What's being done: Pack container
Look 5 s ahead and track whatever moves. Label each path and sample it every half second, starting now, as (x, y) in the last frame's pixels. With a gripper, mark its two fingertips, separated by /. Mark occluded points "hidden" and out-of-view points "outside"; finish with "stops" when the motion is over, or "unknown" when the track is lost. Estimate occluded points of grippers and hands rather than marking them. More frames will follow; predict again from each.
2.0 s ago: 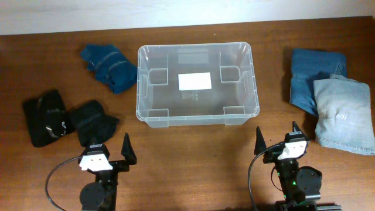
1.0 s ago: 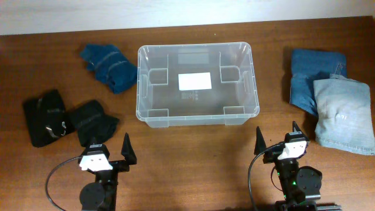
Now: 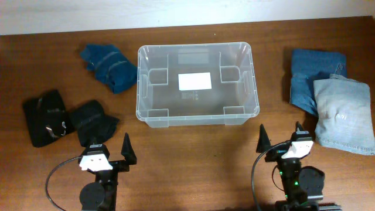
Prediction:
light blue folded jeans: (344, 115) (344, 115) (344, 115) (344, 115) (344, 115) (340, 108) (299, 103) stops
robot's right gripper: (263, 125)/(294, 124) (310, 99)/(345, 111) (312, 108)/(341, 121) (305, 118)/(334, 125) (326, 127)/(327, 127) (337, 95)/(338, 95) (324, 37)/(324, 37) (327, 40)/(346, 46) (336, 67)/(362, 85) (324, 97)/(345, 117) (295, 115)/(312, 129)

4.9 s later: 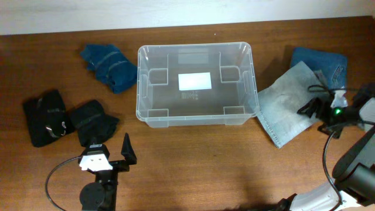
light blue folded jeans: (299, 103) (296, 103) (287, 98) (282, 64) (236, 57) (212, 72) (210, 84) (206, 87) (216, 92) stops
robot's right gripper: (298, 113)/(315, 128) (293, 113)/(300, 117) (295, 104)/(295, 104) (304, 60)/(305, 60) (234, 64)/(234, 63) (212, 76)/(212, 76) (213, 86)/(213, 86) (210, 84)/(210, 84) (220, 81)/(236, 82) (239, 84)/(249, 84) (240, 66)/(250, 65)

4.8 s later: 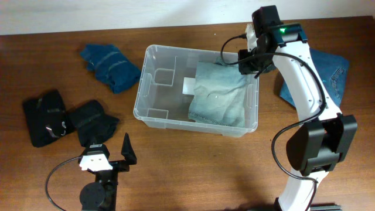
light blue folded jeans: (219, 94) (220, 90) (221, 86) stops
dark blue folded jeans: (316, 81) (316, 81) (316, 81) (316, 81) (316, 81) (316, 81) (316, 81) (316, 79) (313, 68) (294, 44) (242, 33)
robot's right gripper: (241, 69)/(251, 68) (235, 65)/(244, 64) (235, 56)/(242, 55) (260, 32)/(280, 33) (347, 54)/(369, 66) (338, 96)/(355, 107) (323, 104)/(338, 112) (327, 105)/(327, 105) (331, 76)/(331, 76) (306, 29)/(307, 30) (246, 30)/(246, 30)

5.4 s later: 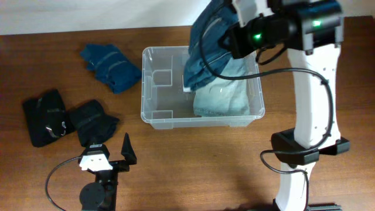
dark blue folded jeans: (212, 45) (208, 56) (205, 68) (206, 73) (211, 77) (221, 84) stops
robot's left gripper: (96, 138)/(126, 134) (96, 138)/(126, 134) (96, 138)/(126, 134) (96, 138)/(126, 134) (96, 138)/(126, 134) (96, 138)/(126, 134) (96, 138)/(126, 134) (95, 137)/(125, 133) (86, 118)/(120, 116) (84, 34)/(112, 35) (96, 61)/(120, 55)
robot's right gripper: (220, 45)/(220, 45) (209, 69)/(210, 69) (210, 69)/(211, 69) (214, 71)/(215, 71) (211, 73)/(229, 66) (229, 70)/(247, 64) (294, 64)/(324, 74) (355, 80)/outside (367, 85)/outside stops

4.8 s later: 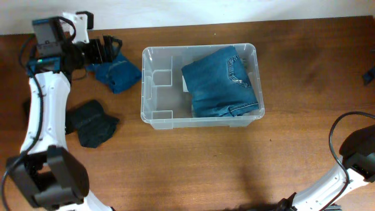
blue rolled garment: (110, 67) (111, 67) (114, 66) (112, 63) (142, 47) (159, 74) (170, 90) stops
robot's left gripper: (98, 47)/(122, 45) (104, 77)/(126, 67) (117, 75)/(118, 74) (109, 69)/(112, 68) (137, 63)/(141, 64) (160, 86)/(164, 87) (149, 83)/(175, 86) (78, 91)/(106, 80) (20, 107)/(49, 90) (38, 124)/(63, 109) (55, 123)/(56, 123)

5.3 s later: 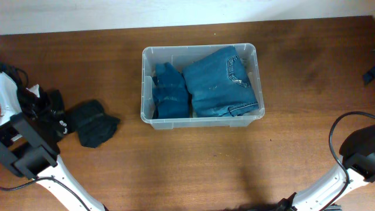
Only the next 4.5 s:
black garment with white logo: (51, 117) (83, 78) (135, 61) (167, 77) (172, 92) stops
plain black rolled garment: (93, 123) (93, 123) (93, 123) (93, 123) (93, 123) (93, 123) (93, 123) (94, 123) (94, 115) (105, 80)
robot's left gripper: (57, 119)/(57, 119) (62, 74)/(63, 73) (150, 63)/(151, 63) (162, 78)/(164, 78) (149, 82)/(179, 80) (84, 87)/(113, 75) (85, 116)/(112, 105) (101, 125)/(108, 122) (102, 119)/(102, 119) (97, 73)/(97, 73)

